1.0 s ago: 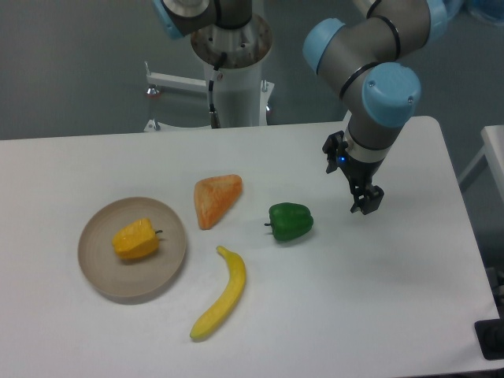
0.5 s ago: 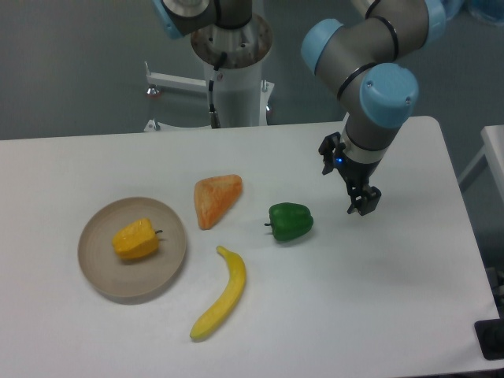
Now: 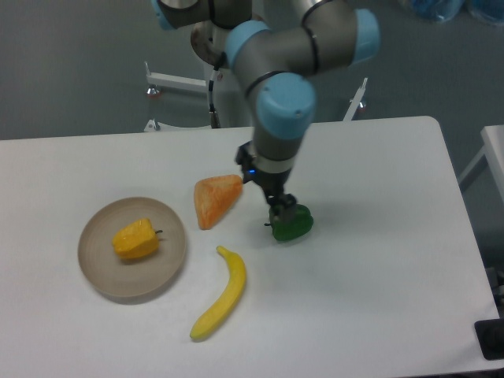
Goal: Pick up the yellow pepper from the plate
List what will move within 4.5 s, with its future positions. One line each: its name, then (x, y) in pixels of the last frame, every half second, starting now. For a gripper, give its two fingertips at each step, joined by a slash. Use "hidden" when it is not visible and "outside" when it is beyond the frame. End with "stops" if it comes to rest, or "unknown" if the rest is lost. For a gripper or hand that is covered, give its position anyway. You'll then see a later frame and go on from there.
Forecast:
yellow bell pepper: (136, 239) (136, 239) (136, 239) (136, 240) (136, 241) (144, 237) (186, 221) (256, 190) (302, 172) (320, 181)
gripper: (278, 217)/(253, 183) (204, 240)/(181, 205) (158, 252)/(139, 218) (142, 251)/(125, 217) (146, 255)/(136, 232) (145, 247)/(141, 239) (195, 225)/(189, 220) (262, 196)/(256, 192) (316, 175)/(311, 168) (333, 185)/(330, 181)

